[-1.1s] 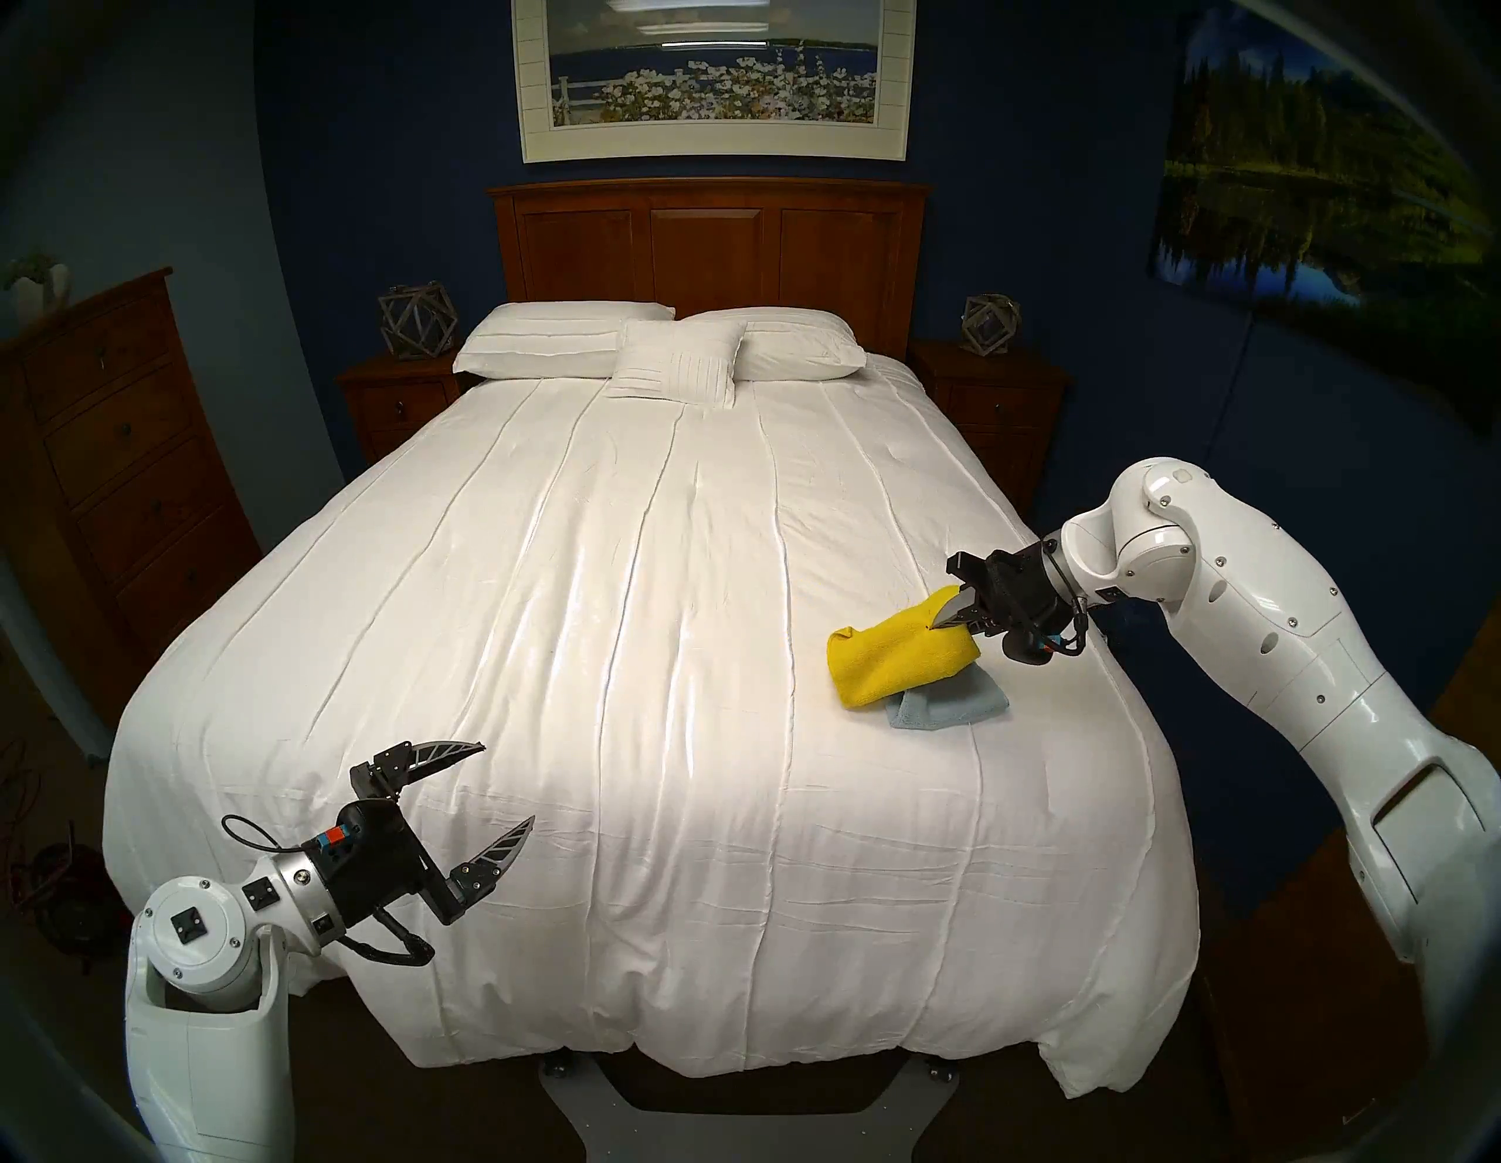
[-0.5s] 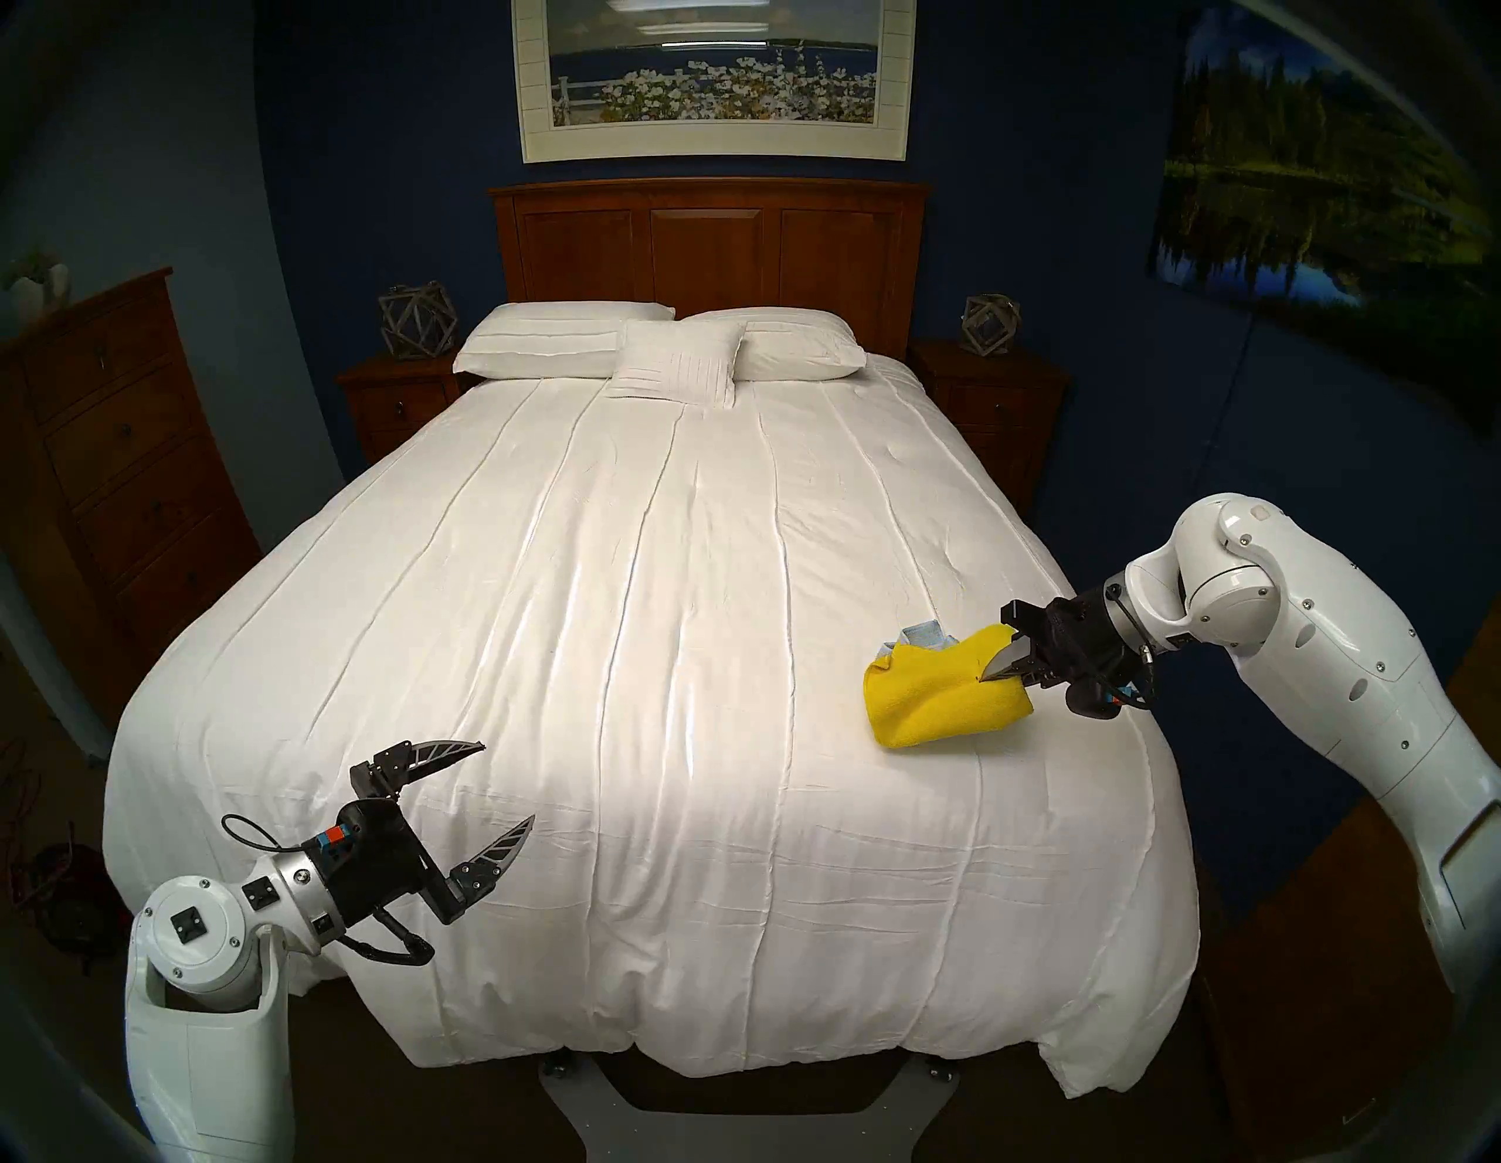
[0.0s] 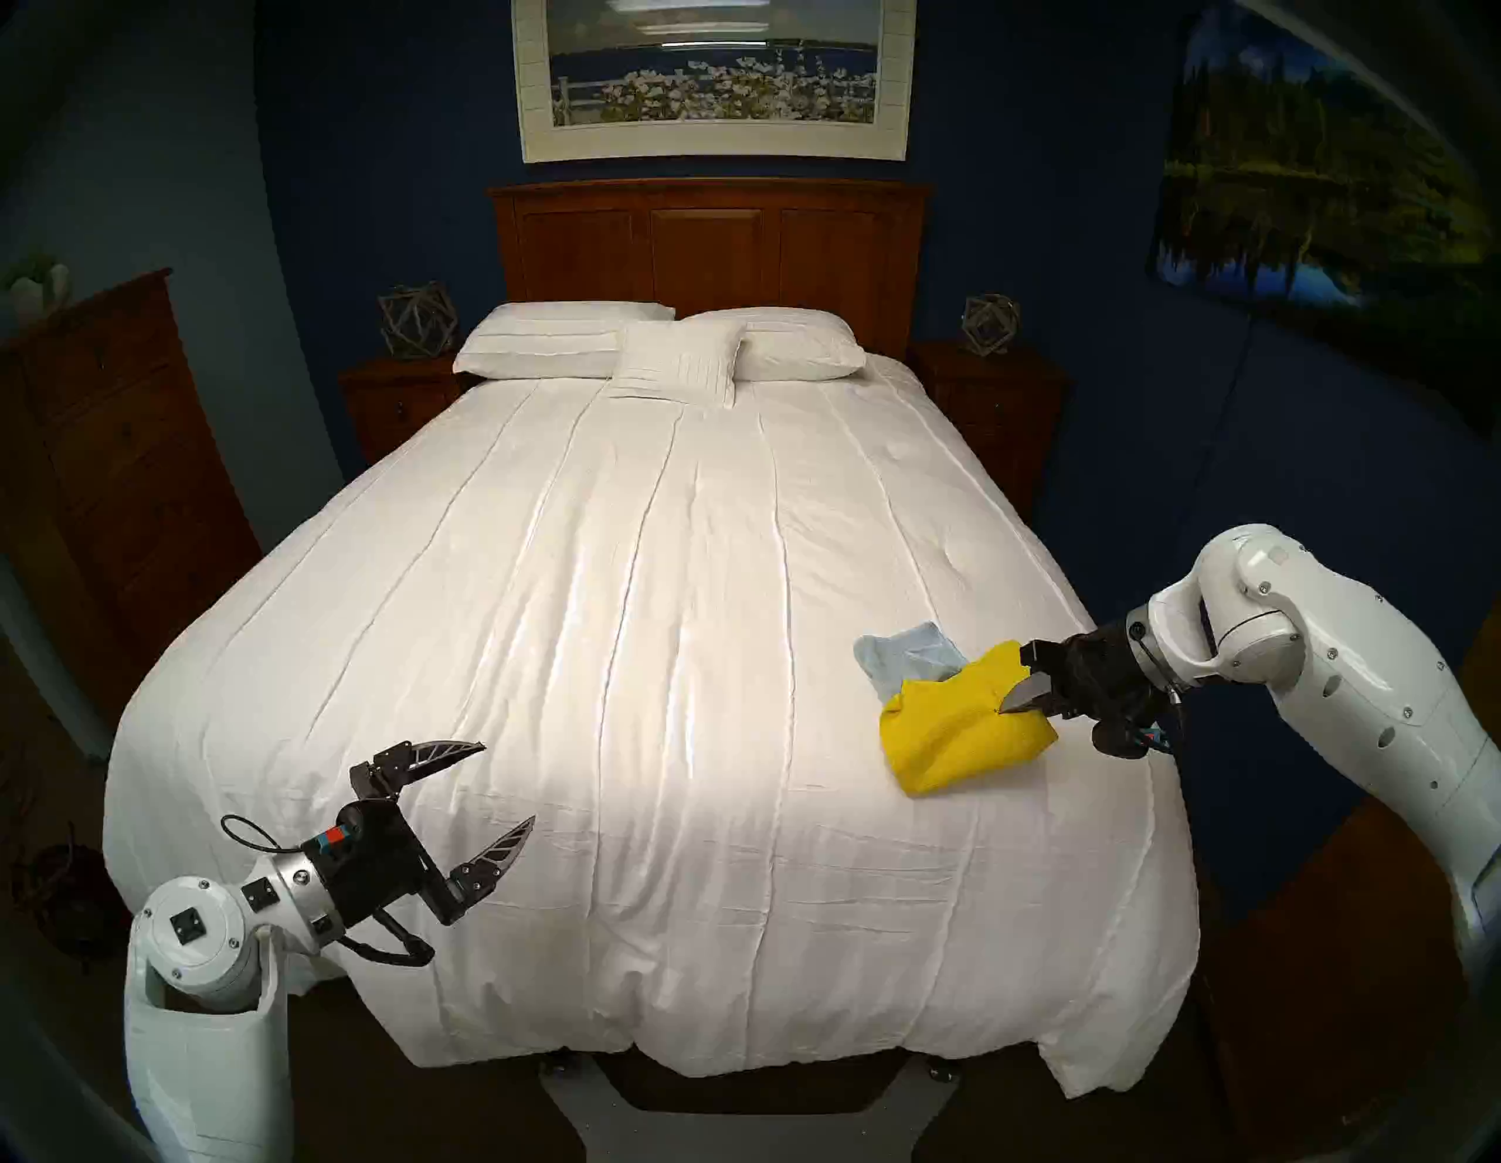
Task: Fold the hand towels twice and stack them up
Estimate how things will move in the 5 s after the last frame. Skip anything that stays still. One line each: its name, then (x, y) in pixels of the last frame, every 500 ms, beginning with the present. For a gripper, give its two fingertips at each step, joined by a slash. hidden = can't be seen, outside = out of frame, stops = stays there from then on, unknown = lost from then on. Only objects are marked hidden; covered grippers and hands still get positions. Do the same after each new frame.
yellow hand towel: (964, 725) (929, 673) (894, 642) (915, 650) (924, 680) (945, 692) stops
robot's right gripper: (1002, 711)/(1004, 712) (957, 646)/(958, 647) (922, 612)/(923, 613) (941, 624)/(942, 625) (957, 670)/(959, 671) (980, 694)/(983, 695) (954, 691)/(1000, 707) (977, 680)/(995, 686) (968, 672)/(985, 678) (974, 622)/(1027, 636) (916, 634)/(968, 653)

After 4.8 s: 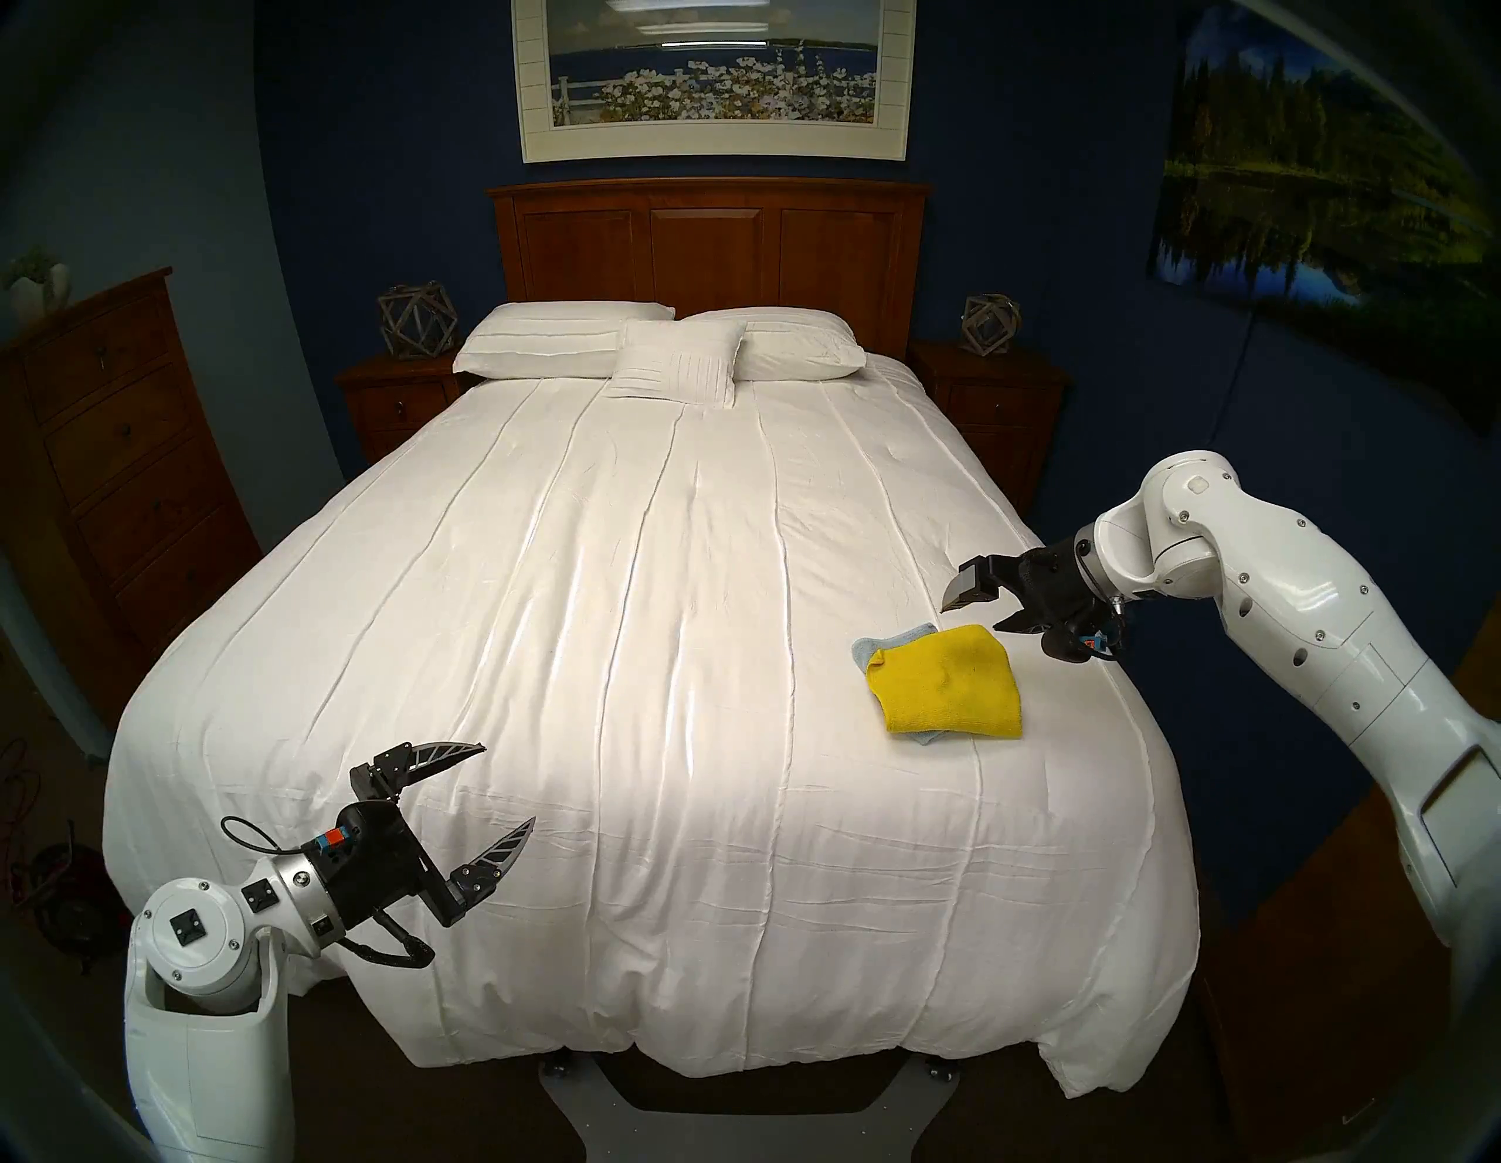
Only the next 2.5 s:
robot's right gripper: (944, 609)/(995, 628) (893, 671)/(945, 692) (896, 628)/(945, 655) (866, 674)/(909, 715) (860, 818)/(916, 854) (886, 801)/(946, 840)

